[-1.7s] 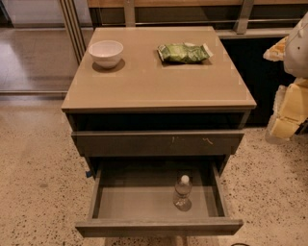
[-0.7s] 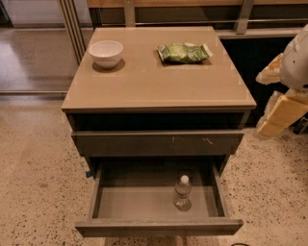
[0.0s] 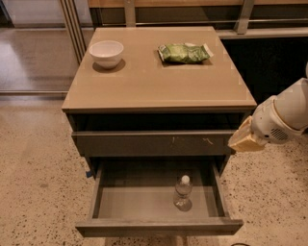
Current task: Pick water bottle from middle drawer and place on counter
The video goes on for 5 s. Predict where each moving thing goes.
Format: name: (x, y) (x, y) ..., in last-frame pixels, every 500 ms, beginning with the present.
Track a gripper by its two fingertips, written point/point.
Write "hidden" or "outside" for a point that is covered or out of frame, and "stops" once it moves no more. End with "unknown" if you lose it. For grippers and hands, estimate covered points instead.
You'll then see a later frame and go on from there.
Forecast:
yellow-padded robot gripper: (230, 146)/(231, 141) (229, 146)/(230, 141) (226, 152)/(227, 148) (215, 170)/(216, 165) (209, 180)/(210, 175) (206, 184)/(207, 180) (206, 191)/(207, 179) (204, 200)/(206, 176) (197, 202)/(200, 174) (189, 200)/(193, 173) (181, 199)/(186, 172)

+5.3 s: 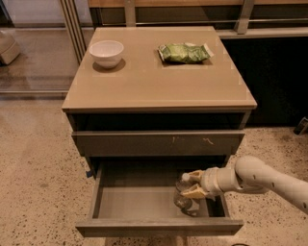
clear plastic water bottle: (183, 191) (183, 191) (183, 189) (174, 172) (171, 158) (172, 145) (174, 127) (177, 113) (177, 104) (178, 82) (177, 61)
yellow-padded robot gripper: (181, 194)/(186, 176) (181, 193)/(185, 176) (182, 192)/(186, 175) (173, 174)/(177, 156) (170, 160)/(175, 141) (170, 145)/(176, 126) (172, 126)/(178, 108) (175, 111)/(181, 92) (175, 102)/(181, 84) (176, 80)/(182, 62) (175, 59)/(181, 42)

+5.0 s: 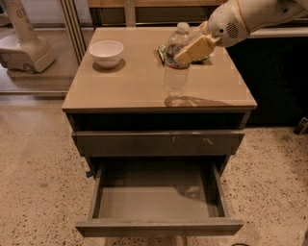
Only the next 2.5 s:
clear plastic water bottle: (177, 61) (175, 58) (174, 62) (173, 66) stops
yellow-padded robot gripper: (175, 59)/(181, 42) (173, 55)/(179, 40) (172, 59)/(178, 44) (171, 63)/(176, 48) stops

